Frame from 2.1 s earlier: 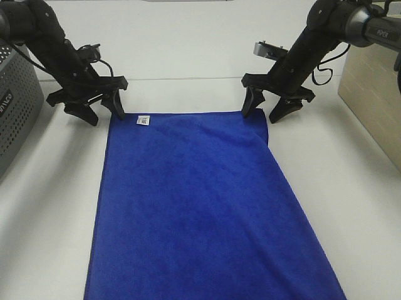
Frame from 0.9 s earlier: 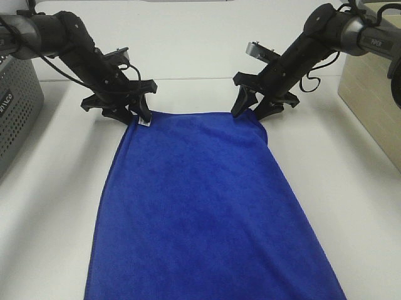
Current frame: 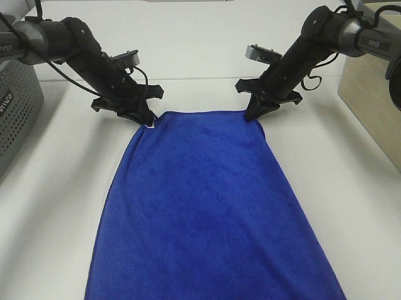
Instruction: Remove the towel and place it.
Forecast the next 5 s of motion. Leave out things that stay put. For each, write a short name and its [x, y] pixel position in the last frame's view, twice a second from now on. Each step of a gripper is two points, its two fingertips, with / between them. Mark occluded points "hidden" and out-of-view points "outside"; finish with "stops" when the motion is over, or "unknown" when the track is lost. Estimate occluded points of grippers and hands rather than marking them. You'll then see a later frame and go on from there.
blue towel: [202, 216] [216, 210] [224, 202] [227, 201] [231, 199] stops
left gripper: [149, 126]/[154, 122] [150, 114]/[154, 111] [150, 90]/[155, 87] [155, 86]/[161, 83] [163, 83]/[171, 80] [166, 81]/[175, 78] [167, 81]/[176, 78] [167, 86]/[176, 83] [160, 82]/[175, 78] [160, 82]/[175, 79] [164, 71]/[174, 72]
right gripper: [246, 119]/[249, 120] [256, 96]/[260, 97] [258, 79]/[262, 80] [263, 77]/[268, 79] [273, 75]/[277, 77] [273, 76]/[278, 77] [273, 76]/[278, 78] [272, 82]/[277, 83] [271, 82]/[283, 86] [269, 72]/[280, 73] [272, 59]/[296, 57]

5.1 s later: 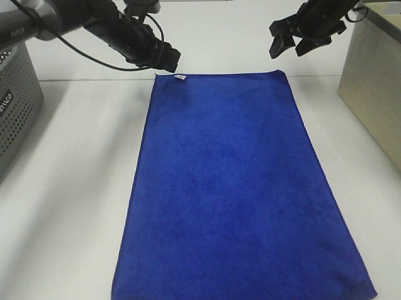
left gripper: [164, 69]/[174, 71] [104, 56]/[133, 58] outside outside outside outside outside outside outside outside outside
right gripper: [273, 58]/[299, 55] [289, 14]/[328, 10] outside outside outside outside outside outside outside outside outside

